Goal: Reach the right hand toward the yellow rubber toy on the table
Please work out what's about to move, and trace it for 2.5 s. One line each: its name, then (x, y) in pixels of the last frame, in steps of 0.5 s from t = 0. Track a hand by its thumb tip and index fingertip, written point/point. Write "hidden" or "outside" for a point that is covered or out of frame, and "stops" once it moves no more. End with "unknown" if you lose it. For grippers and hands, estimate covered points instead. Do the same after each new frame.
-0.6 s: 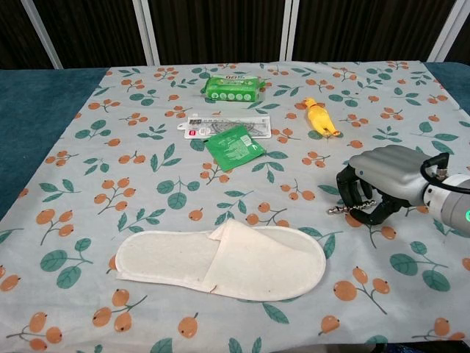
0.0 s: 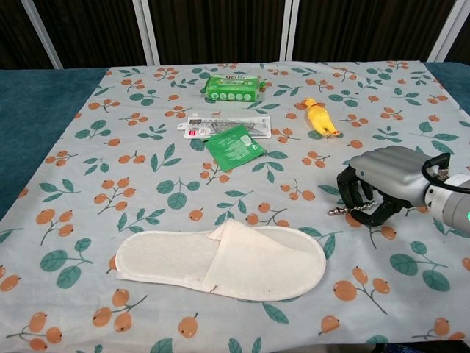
silver beaded hair clip: (352, 208) (353, 208) (355, 182) (362, 115) (306, 36) (280, 32)
right robot hand: (353, 213)/(351, 205) (354, 213)/(352, 205) (355, 188)/(354, 179) (366, 120)/(364, 111) (316, 42)/(314, 32) (290, 38)/(288, 29)

